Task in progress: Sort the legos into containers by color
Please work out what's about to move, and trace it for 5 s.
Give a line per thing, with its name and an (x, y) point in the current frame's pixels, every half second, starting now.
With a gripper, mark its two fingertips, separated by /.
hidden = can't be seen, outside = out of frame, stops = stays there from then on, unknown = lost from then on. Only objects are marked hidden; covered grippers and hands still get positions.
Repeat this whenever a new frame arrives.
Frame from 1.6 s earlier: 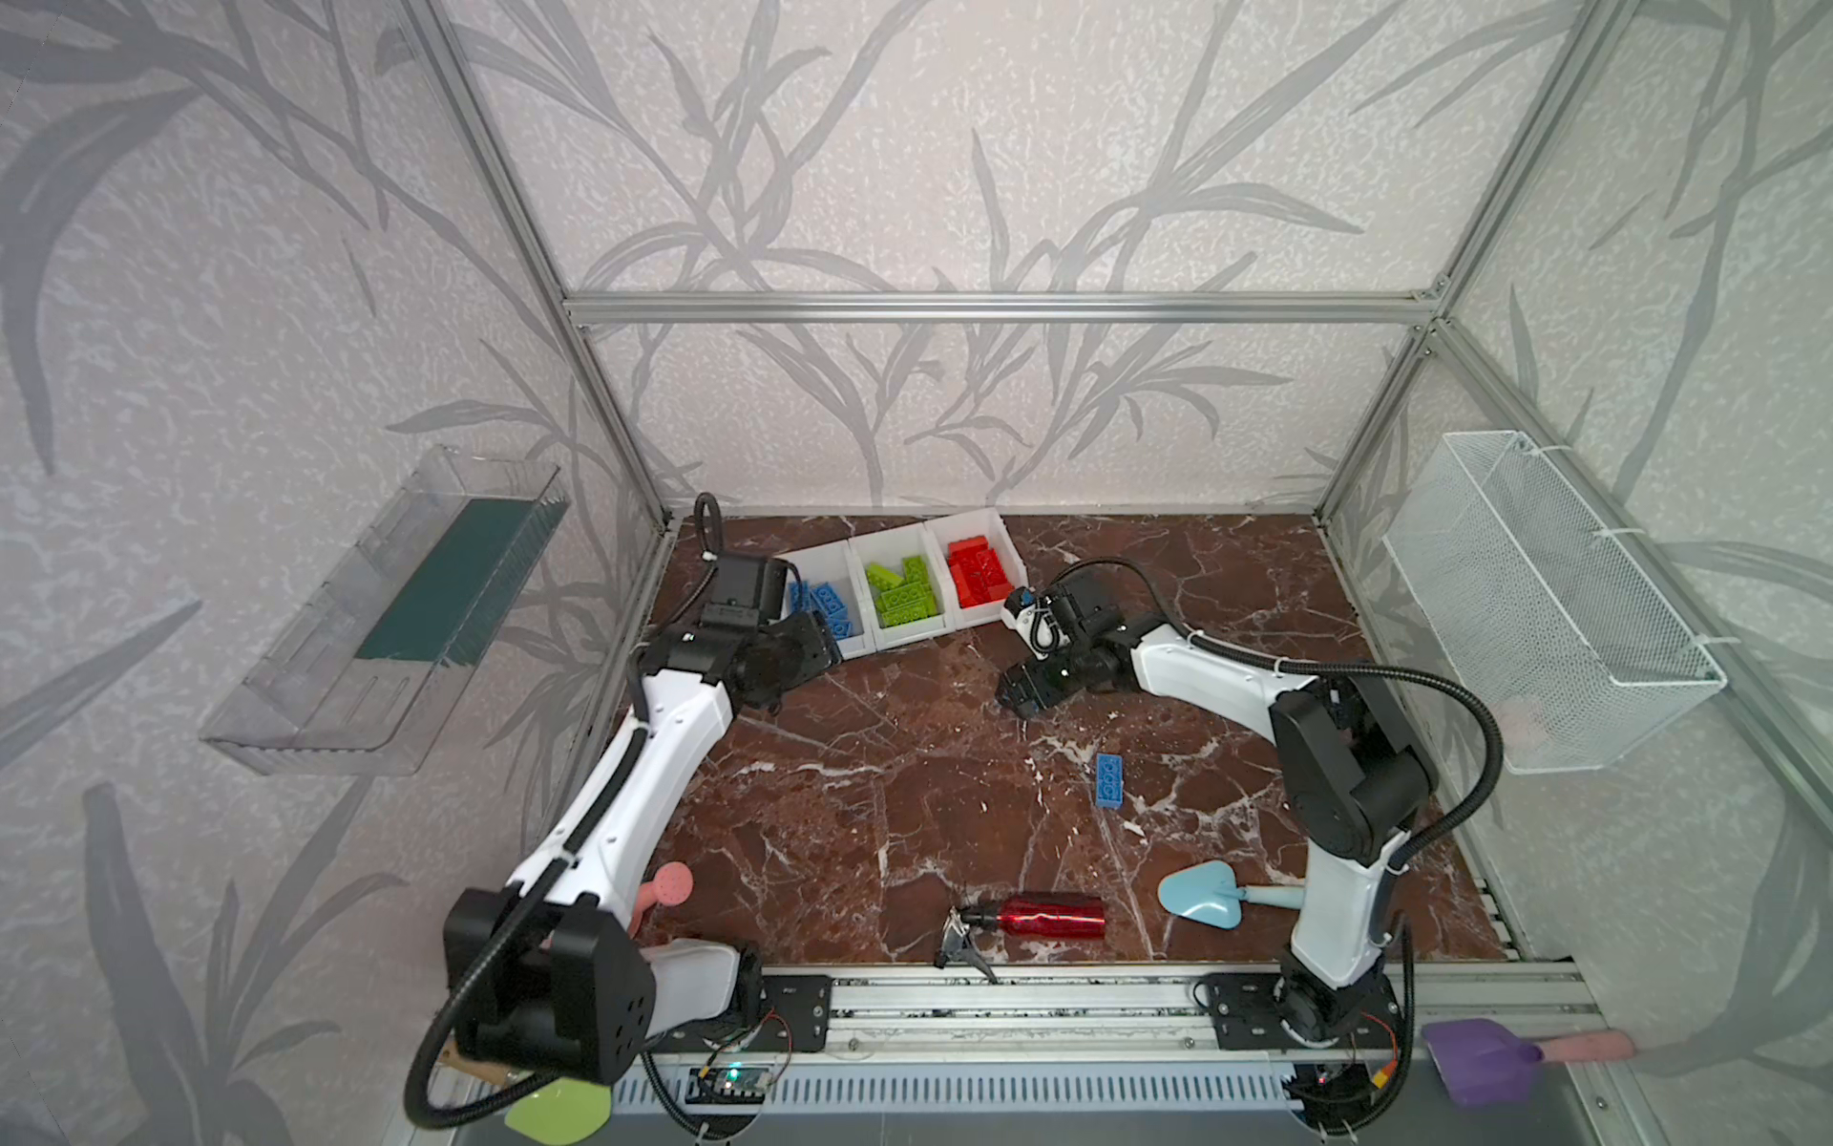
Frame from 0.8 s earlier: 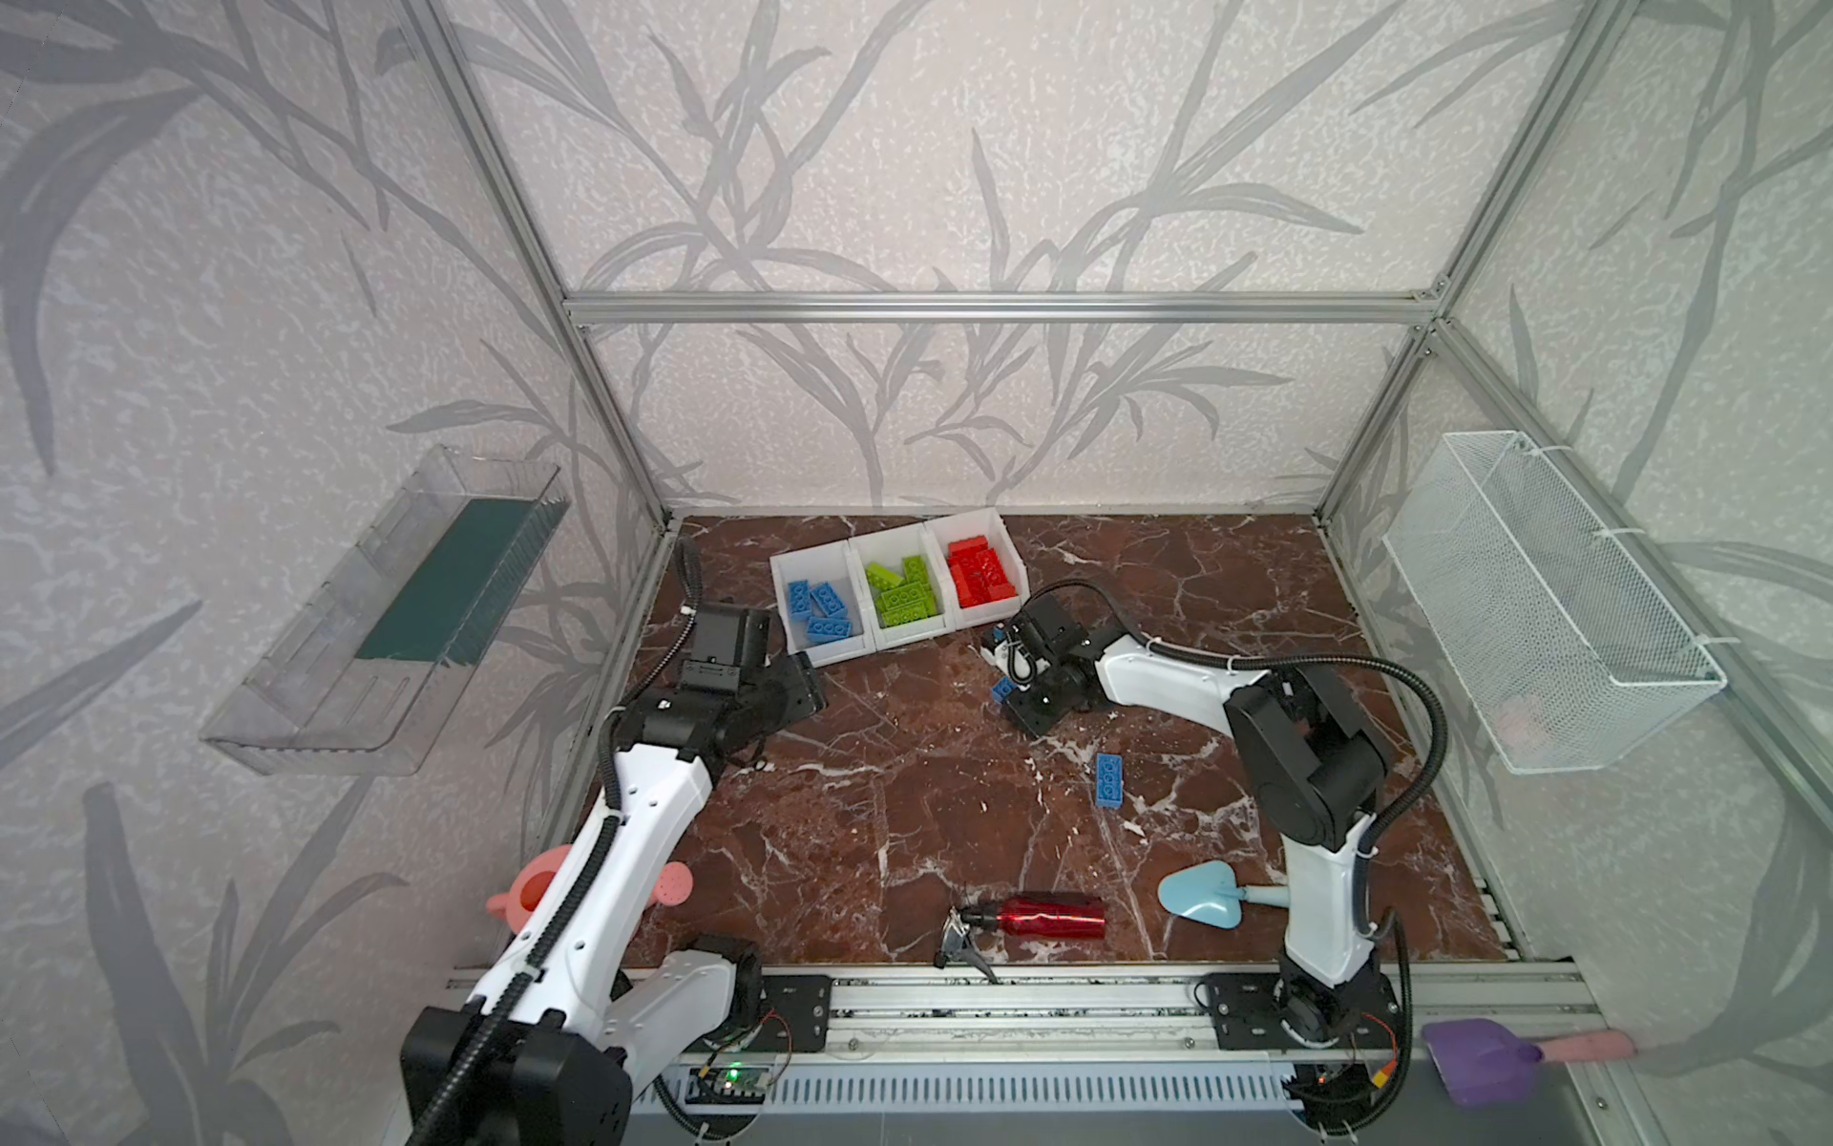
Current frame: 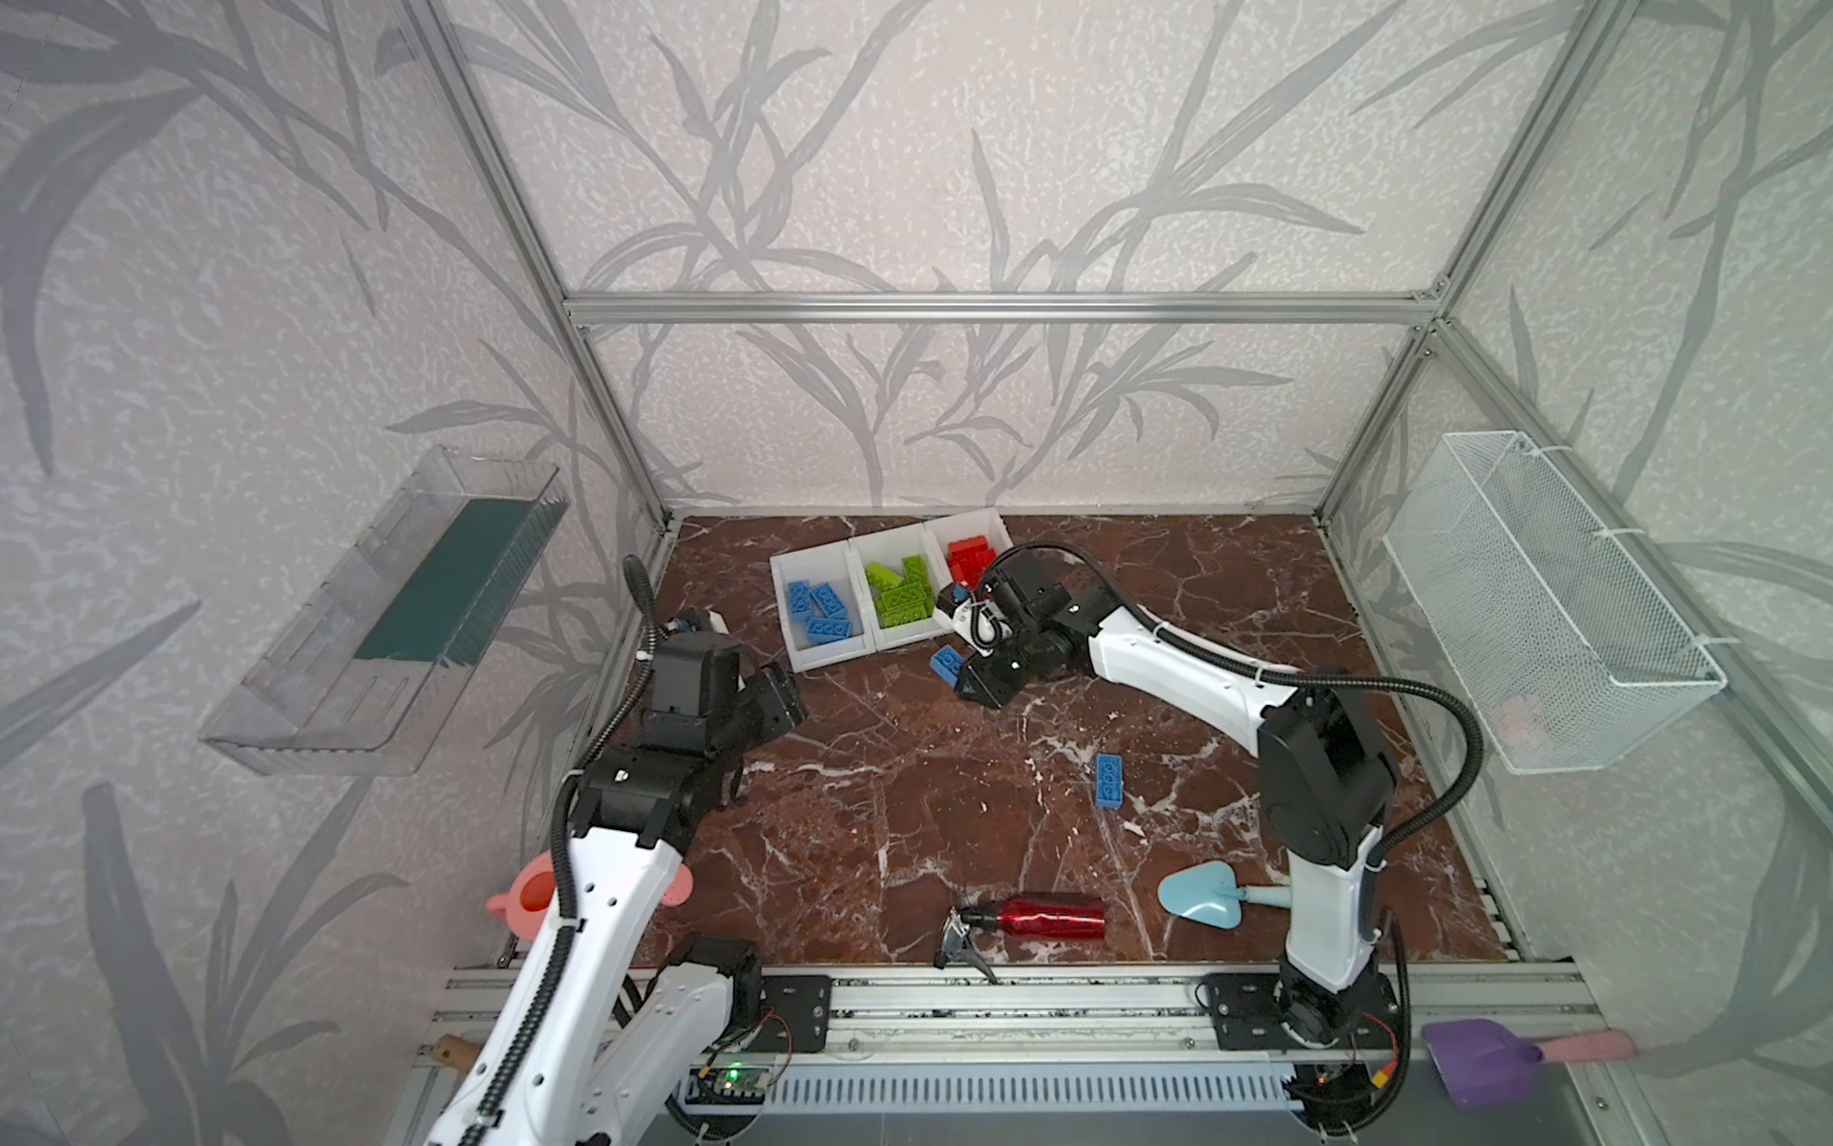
blue lego brick: (948, 665) (894, 638) (841, 611) (820, 603) stops
robot's left gripper: (745, 703)/(794, 680) (743, 732)/(792, 709) (751, 743)/(800, 721) (759, 743)/(809, 723) (780, 734)/(830, 716) (878, 690)/(929, 682) (969, 653)/(1024, 652) (1023, 650)/(1072, 658) (1055, 654)/(1095, 668) stops
robot's right gripper: (959, 693)/(974, 679) (862, 631)/(877, 620) (819, 617)/(836, 613) (797, 595)/(833, 598) (825, 578)/(860, 582) (1014, 573)/(1045, 586) (1164, 651)/(1212, 674) (1185, 710)/(1240, 729) (1186, 721)/(1241, 739) stops

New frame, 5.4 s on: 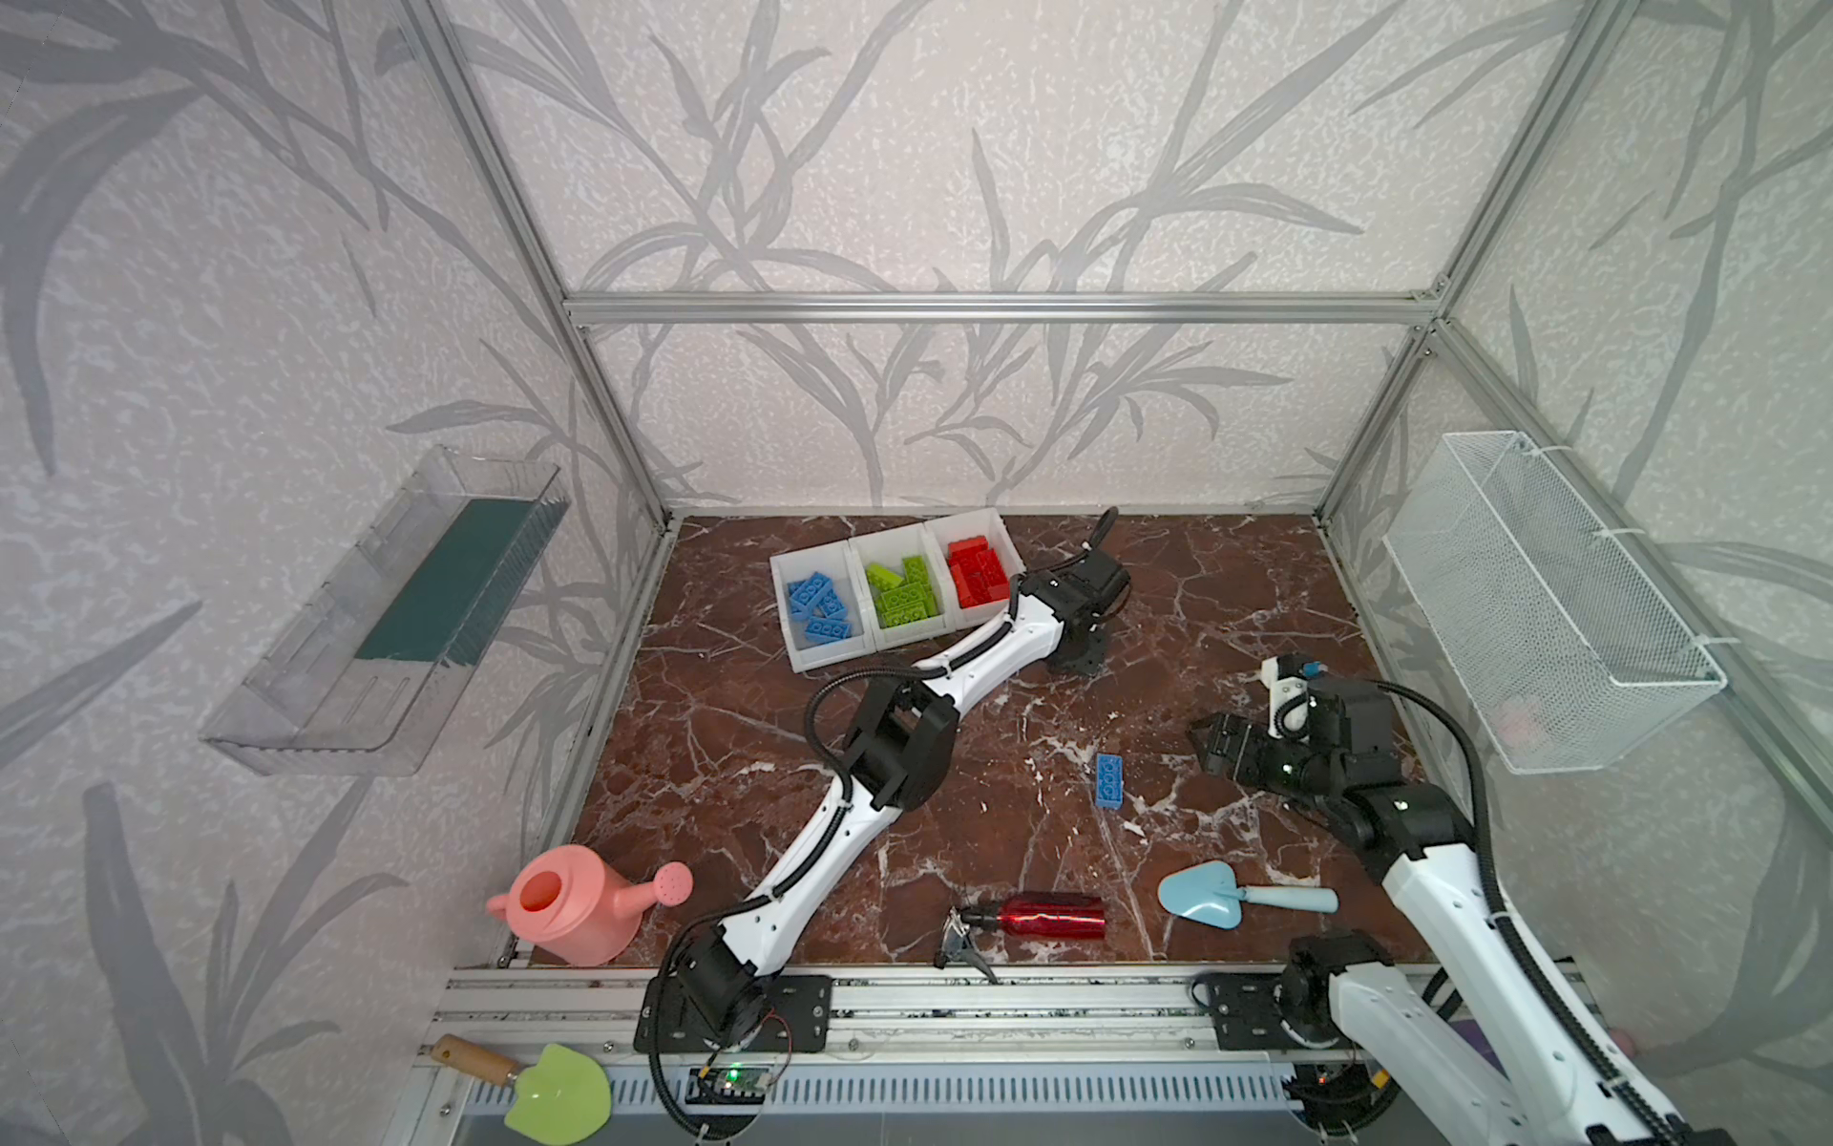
blue lego brick: (1108, 779) (1108, 779) (1108, 779) (1108, 779) (1108, 779) (1108, 779) hidden hidden hidden (899, 653) (864, 629)
robot's left gripper: (1064, 653)/(1087, 662) (1064, 654)/(1081, 661) (999, 596)/(1019, 599) (831, 609)/(852, 606) (821, 592)/(840, 587) (809, 595)/(851, 582) (828, 631)/(872, 615) (816, 652)/(861, 635) (783, 658)/(831, 640) (730, 696)/(800, 671) (707, 731)/(789, 702)
robot's right gripper: (1189, 730)/(1244, 747) (1186, 732)/(1241, 748) (1139, 737)/(1194, 745) (1084, 723)/(1138, 725) (1090, 720)/(1145, 721) (1087, 760)/(1150, 758) (1084, 799)/(1142, 799) (1079, 788)/(1110, 789) (1055, 767)/(1080, 766) (938, 696)/(959, 692) (845, 640)/(864, 638)

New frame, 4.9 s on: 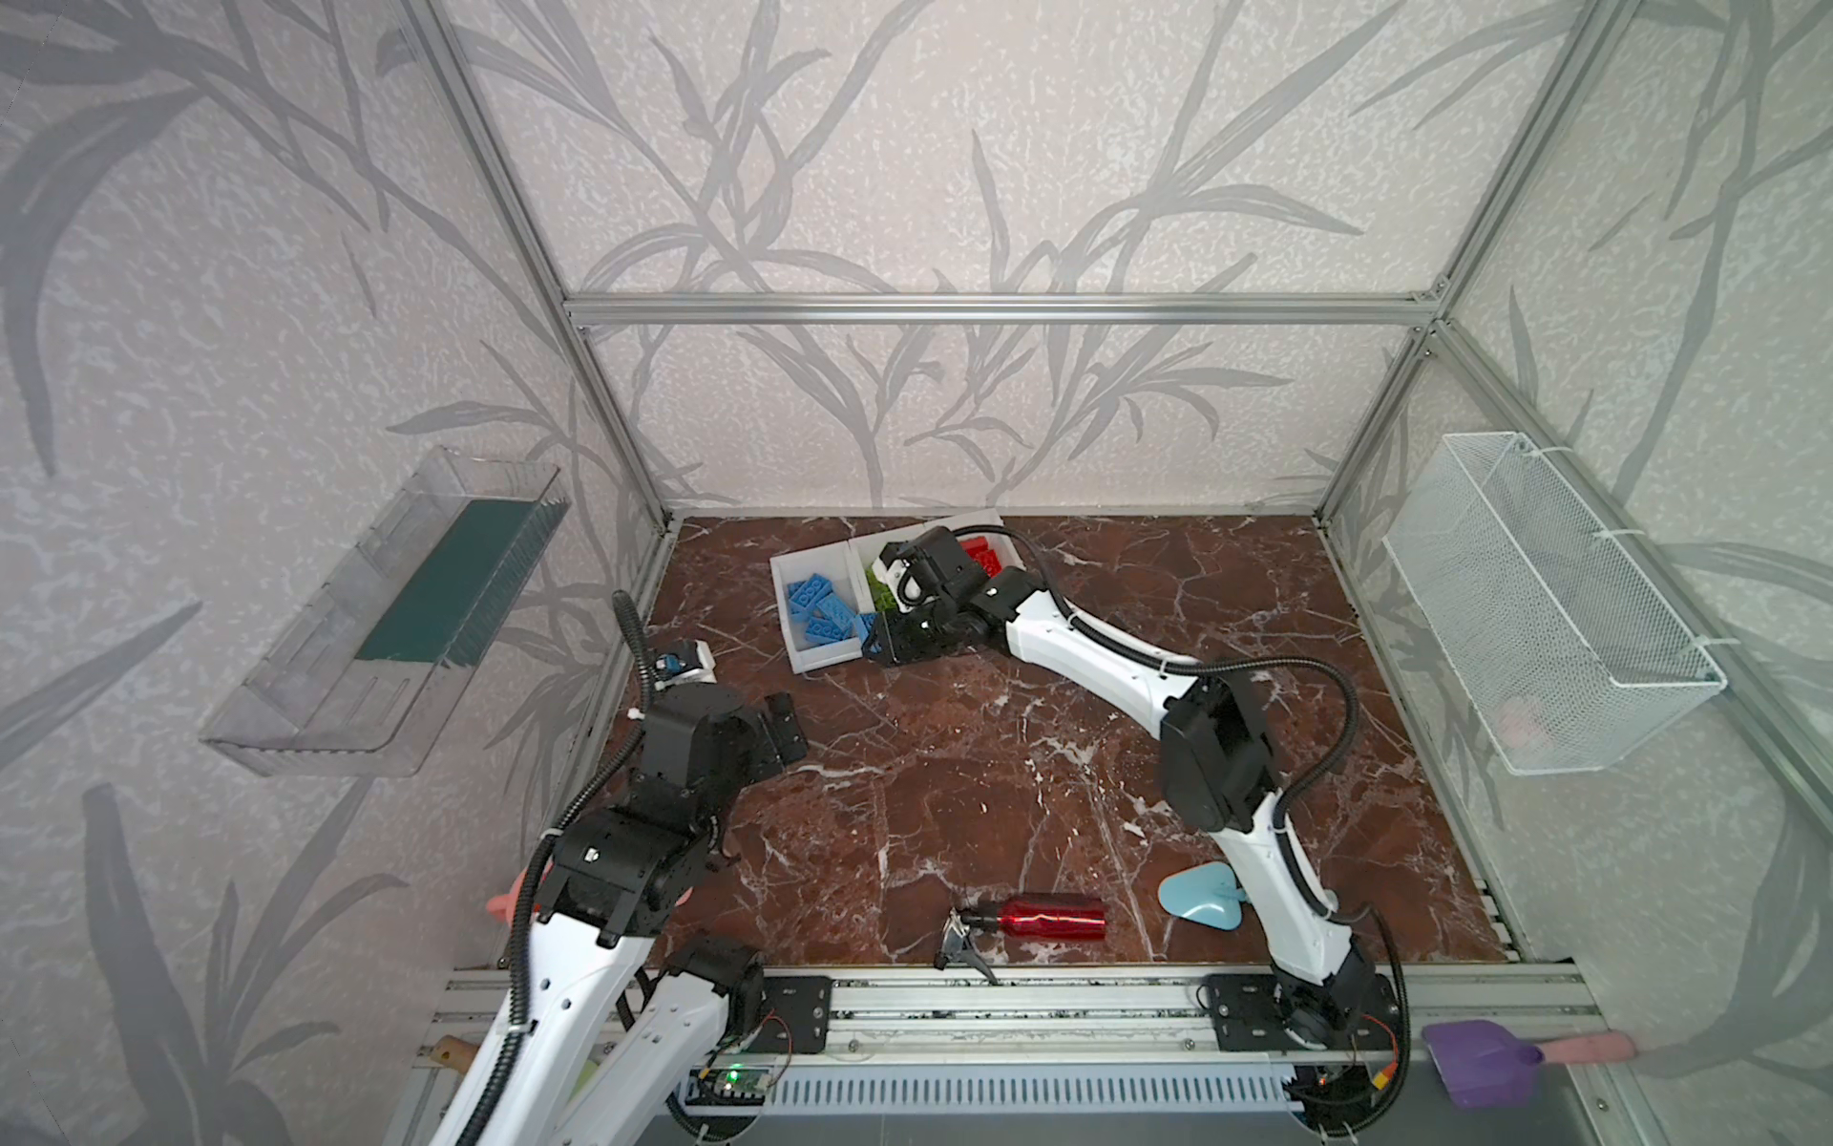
blue lego brick: (871, 633) (837, 610) (816, 596) stops
robot's left gripper: (707, 728)/(789, 699) (710, 734)/(791, 705) (714, 733)/(795, 706) (713, 733)/(794, 706) (697, 723)/(780, 697) (705, 711)/(779, 693) (710, 686)/(779, 677) (706, 697)/(775, 681) (711, 680)/(780, 665) (698, 715)/(768, 695) unknown
robot's right gripper: (862, 652)/(881, 649) (814, 614)/(832, 616) (811, 591)/(837, 602) (814, 580)/(849, 595) (887, 561)/(936, 555) (1097, 667)/(1165, 651) (1194, 688)/(1269, 690) (1192, 694)/(1264, 695) (1177, 664)/(1248, 660) (1185, 689)/(1257, 685) unknown

